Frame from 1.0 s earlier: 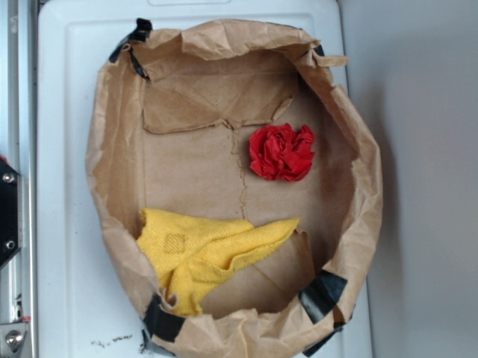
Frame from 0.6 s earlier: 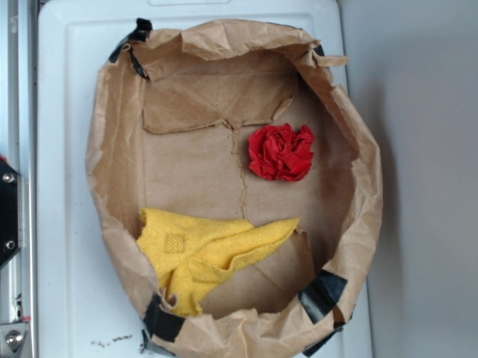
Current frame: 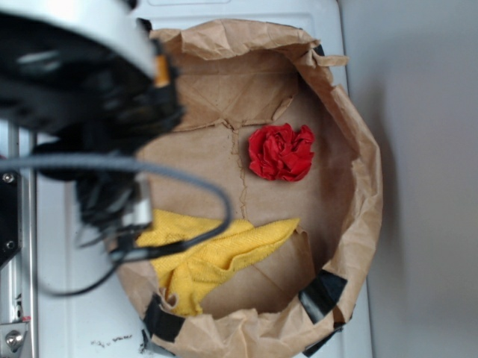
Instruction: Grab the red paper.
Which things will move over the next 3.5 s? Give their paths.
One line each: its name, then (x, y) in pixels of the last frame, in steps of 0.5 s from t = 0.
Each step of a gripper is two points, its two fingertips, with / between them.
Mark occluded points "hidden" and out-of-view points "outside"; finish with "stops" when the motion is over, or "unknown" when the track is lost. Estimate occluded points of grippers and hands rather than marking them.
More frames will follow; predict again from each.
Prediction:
crumpled red paper: (281, 152) (281, 152) (281, 152) (281, 152) (281, 152) (289, 153) (276, 149) (241, 140)
black robot gripper: (128, 216)/(134, 134) (246, 185)/(252, 118) (242, 195)/(249, 128) (252, 207)/(259, 141) (290, 188)/(296, 125) (296, 181)/(300, 133) (281, 170)/(286, 134) (244, 160)/(249, 122)

